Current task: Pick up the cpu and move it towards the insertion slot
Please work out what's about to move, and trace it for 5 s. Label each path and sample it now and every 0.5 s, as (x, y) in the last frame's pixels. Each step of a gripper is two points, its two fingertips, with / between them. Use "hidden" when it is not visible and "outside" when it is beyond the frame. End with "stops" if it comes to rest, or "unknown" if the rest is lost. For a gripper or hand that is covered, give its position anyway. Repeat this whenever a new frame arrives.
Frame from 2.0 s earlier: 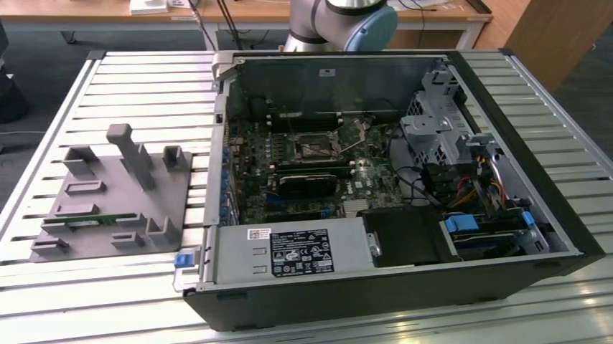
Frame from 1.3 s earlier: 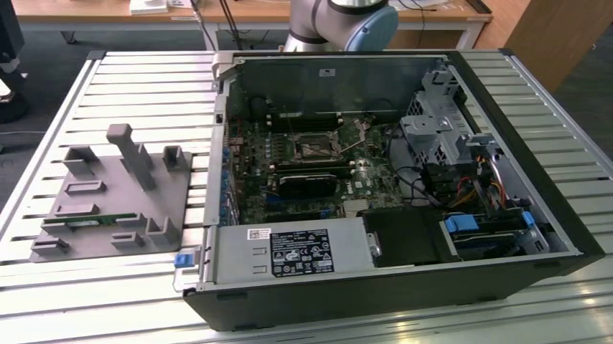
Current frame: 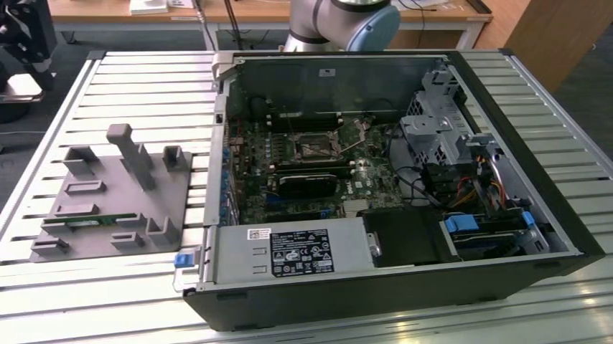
square silver CPU: (22, 88) (33, 88) (43, 88) (52, 87) (60, 87) (69, 87) (79, 87) (87, 87) (96, 86) (104, 86) (112, 86)
gripper: (47, 87)/(5, 89) (58, 87)/(17, 89) (68, 87)/(26, 89) (76, 87)/(35, 89) (84, 87)/(43, 89) (93, 87)/(53, 88) (102, 86)/(62, 88) (110, 86)/(70, 88) (117, 86)/(78, 88) (126, 86)/(87, 88) (135, 86)/(96, 87)

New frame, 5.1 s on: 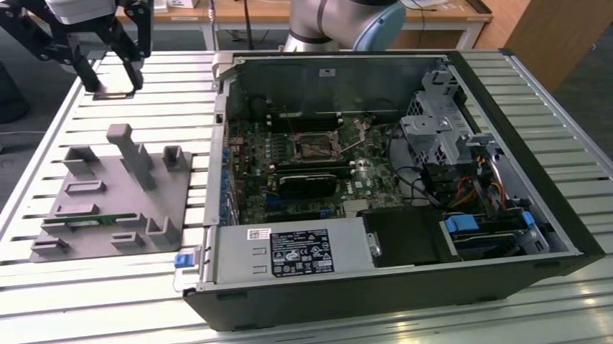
square silver CPU: (114, 86) (125, 85) (137, 85) (151, 85) (165, 84) (180, 84) (196, 82) (213, 80) (227, 77) (240, 74) (253, 71)
gripper: (137, 86)/(98, 87) (147, 85)/(108, 87) (158, 85)/(119, 87) (170, 85)/(132, 86) (185, 84)/(147, 86) (200, 84)/(163, 86) (217, 83)/(180, 85) (232, 81)/(196, 83) (246, 78)/(211, 80) (259, 76)/(224, 77) (270, 72)/(237, 74)

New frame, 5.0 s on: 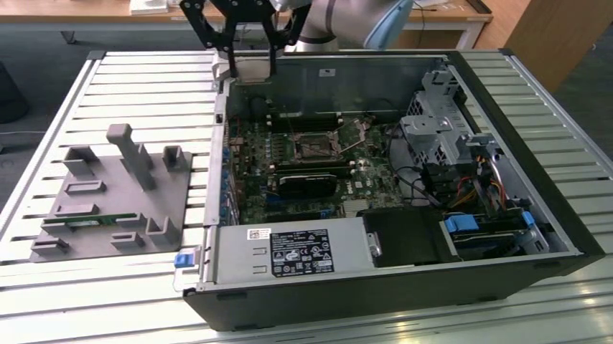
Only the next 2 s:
square silver CPU: (253, 71) (262, 67) (270, 63) (276, 61) (285, 59)
gripper: (270, 72)/(237, 74) (280, 69)/(247, 70) (285, 65)/(253, 66) (291, 62)/(260, 63) (299, 60)/(269, 61)

